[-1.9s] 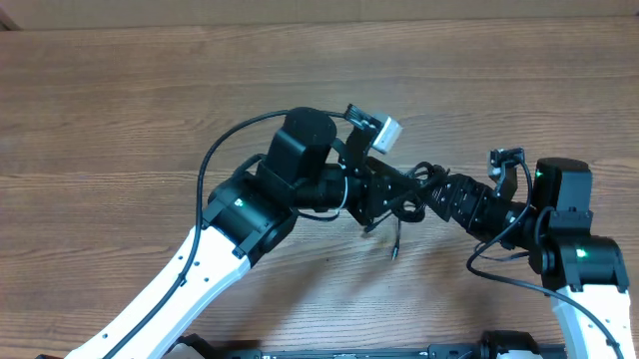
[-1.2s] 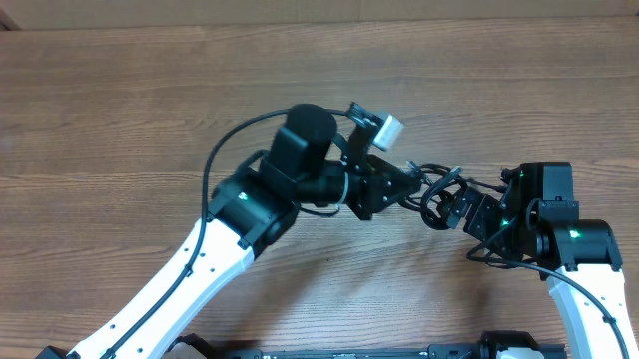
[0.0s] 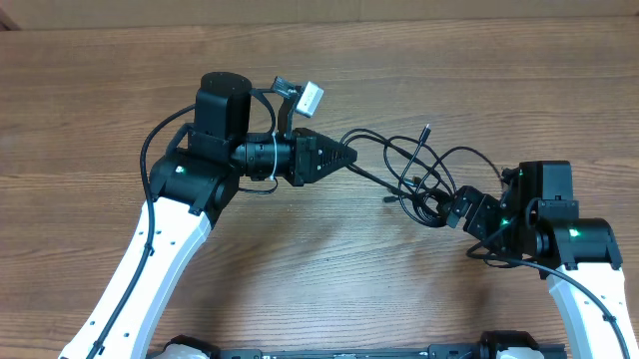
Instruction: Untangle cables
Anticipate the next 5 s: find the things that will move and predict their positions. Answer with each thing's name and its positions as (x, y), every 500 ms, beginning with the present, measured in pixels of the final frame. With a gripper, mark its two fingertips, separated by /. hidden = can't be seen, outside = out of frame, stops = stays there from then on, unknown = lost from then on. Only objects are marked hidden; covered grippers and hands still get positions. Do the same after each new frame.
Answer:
short thin black cable: (417, 179) (405, 182) (393, 184) (393, 184) (412, 181) (430, 181) (438, 185) (407, 189) (387, 189) (371, 188) (379, 185)
long black cable with silver plugs: (409, 182) (398, 182) (386, 183) (388, 183) (409, 181) (428, 181) (433, 184) (398, 179) (381, 175) (367, 171) (377, 170)
medium black USB cable: (429, 183) (412, 183) (396, 182) (394, 181) (415, 179) (435, 179) (444, 181) (418, 177) (399, 176) (382, 175) (386, 174)
robot's left gripper: (353, 153)/(353, 153) (373, 172)/(373, 172) (384, 173)/(384, 173) (389, 164)/(389, 164) (407, 167)/(407, 167) (426, 184)/(426, 184) (416, 178)/(416, 178) (386, 151)/(386, 152) (371, 135)/(371, 135) (365, 117)/(365, 117) (385, 107)/(385, 107)
robot's right gripper: (444, 210)/(484, 236) (421, 203)/(458, 213) (417, 203)/(452, 205) (415, 203)/(449, 203) (409, 190)/(444, 187) (431, 176)/(472, 192) (456, 192)/(499, 215) (452, 200)/(497, 221) (401, 220)/(429, 221) (397, 221)/(414, 196) (385, 229)/(402, 192)

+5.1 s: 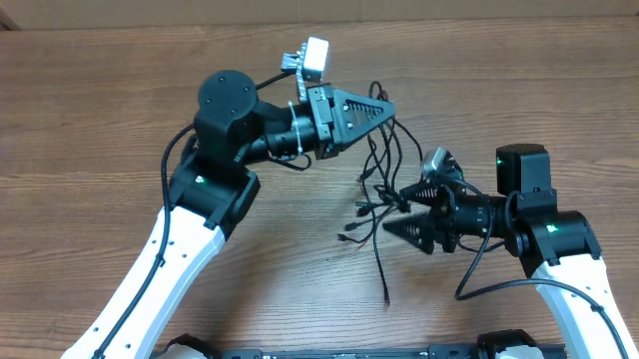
short thin black cable: (381, 184) (381, 194) (375, 191) (370, 193) (369, 198) (369, 199) (369, 199) (371, 199) (358, 198) (364, 205) (377, 212)
long black cable with silver plugs: (379, 170) (383, 184) (377, 185) (371, 189) (369, 194) (369, 195) (369, 195) (371, 195) (357, 194) (362, 201) (376, 209)
medium black USB cable: (387, 174) (389, 194) (391, 206) (390, 214) (389, 217) (389, 217) (389, 217) (389, 217) (383, 217) (385, 221) (392, 226)
robot's left gripper: (392, 109)/(392, 109) (369, 108)/(387, 94) (313, 166)/(342, 168) (324, 180)/(345, 208) (353, 189)/(369, 224) (355, 190)/(370, 220) (358, 190)/(370, 212) (378, 212)/(378, 213) (359, 198)/(359, 199) (364, 205)/(364, 205) (389, 218)/(390, 218)
robot's right gripper: (387, 223)/(400, 196) (393, 225)/(393, 225) (391, 222)/(391, 222) (386, 220)/(386, 220) (385, 224)/(385, 224) (384, 226)/(384, 226) (385, 226)/(385, 226) (384, 225)/(384, 225) (382, 224)/(404, 218) (400, 214)/(434, 212) (423, 216)/(466, 216)

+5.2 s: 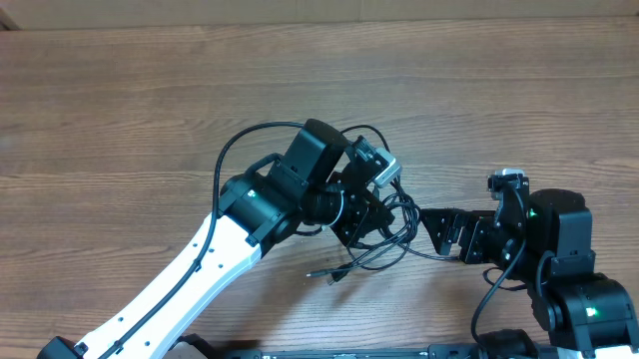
short thin black cable: (379, 213) (377, 207) (379, 209) (380, 211) (391, 223) (398, 224) (405, 221) (405, 221) (395, 235) (384, 224) (383, 201)
long black cable with silver plugs: (379, 211) (376, 205) (378, 207) (379, 209) (390, 221) (396, 224) (401, 225) (399, 225) (384, 234) (369, 225) (374, 192)
medium black USB cable: (393, 227) (391, 223) (392, 225) (393, 226) (400, 234) (407, 236) (415, 235) (417, 231) (415, 227) (407, 225) (398, 216)
robot's left gripper: (391, 219)/(392, 219) (388, 209)/(388, 210) (390, 208)/(391, 208) (392, 213)/(392, 213) (408, 229)/(408, 229) (416, 238)/(416, 239) (427, 248)/(427, 249) (425, 257)/(426, 257) (418, 266)/(418, 266) (387, 239)/(387, 239) (386, 165)/(386, 165)
robot's right gripper: (425, 215)/(469, 215) (417, 226)/(459, 220) (417, 224)/(459, 214) (417, 218)/(460, 205) (416, 215)/(460, 200) (428, 206)/(476, 195) (435, 200)/(484, 202) (446, 193)/(495, 206) (454, 190)/(504, 206) (447, 219)/(496, 236) (438, 222)/(486, 238)

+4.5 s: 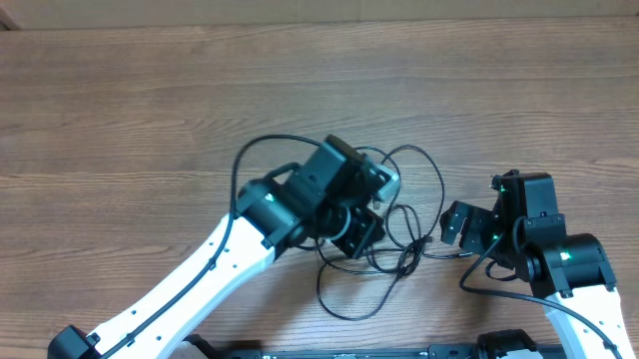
short thin black cable: (384, 224) (383, 201) (381, 177) (368, 194) (355, 211) (349, 217) stops
long black cable with silver plugs: (369, 225) (374, 192) (379, 160) (364, 181) (348, 203) (341, 211) stops
medium black USB cable: (407, 225) (398, 216) (389, 207) (392, 212) (394, 217) stops
robot's left gripper: (387, 239)/(387, 239) (386, 165)/(386, 165) (368, 129)/(368, 129) (250, 155)/(302, 155) (290, 185)/(335, 191) (354, 217)/(379, 251) (367, 219)/(386, 248) (369, 230)/(381, 249) (374, 230)/(382, 243) (374, 228)/(383, 242) (377, 236)/(379, 238)
robot's right gripper: (447, 219)/(496, 236) (438, 222)/(486, 238) (437, 216)/(484, 232) (435, 214)/(481, 230) (435, 216)/(482, 231) (472, 202)/(514, 234) (487, 200)/(527, 235) stops

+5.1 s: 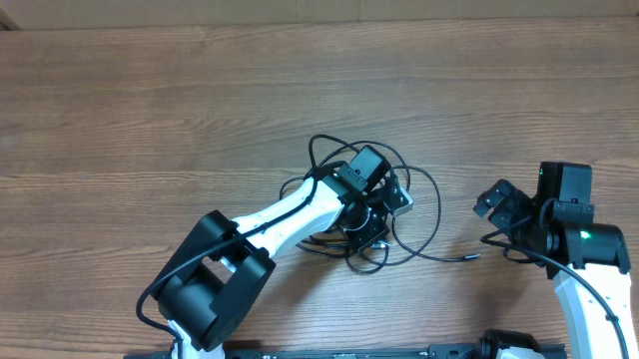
short thin black cable: (349, 217) (374, 197) (383, 183) (379, 174) (379, 177) (379, 177) (378, 176) (373, 171) (368, 166) (382, 113) (506, 113)
long black cable with silver plugs: (341, 211) (360, 197) (363, 189) (354, 184) (326, 215) (318, 211) (313, 210) stops
robot's left gripper: (377, 237)/(378, 237) (400, 193)/(400, 193) (392, 151)/(392, 151) (329, 120)/(329, 120) (179, 166)/(251, 170) (194, 181)/(264, 180) (160, 166)/(224, 163) stops
robot's right gripper: (483, 200)/(523, 235) (448, 216)/(482, 233) (414, 222)/(435, 220) (413, 226)/(435, 220) (415, 225)/(442, 220) (412, 202)/(439, 202) (362, 191)/(391, 186) (329, 196)/(357, 191) (316, 181)/(316, 181) (392, 62)/(392, 62) outside

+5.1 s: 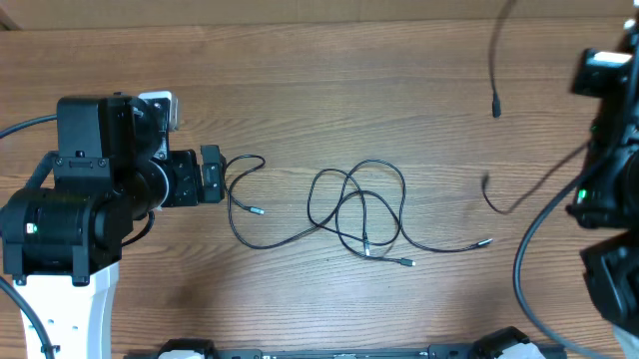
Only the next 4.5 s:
short thin black cable: (534, 115) (552, 150) (571, 186) (589, 221) stops
robot's right gripper: outside outside outside outside outside outside (606, 140)/(626, 187) (483, 145)/(516, 181) (403, 192)/(436, 220) (368, 236)/(390, 251)

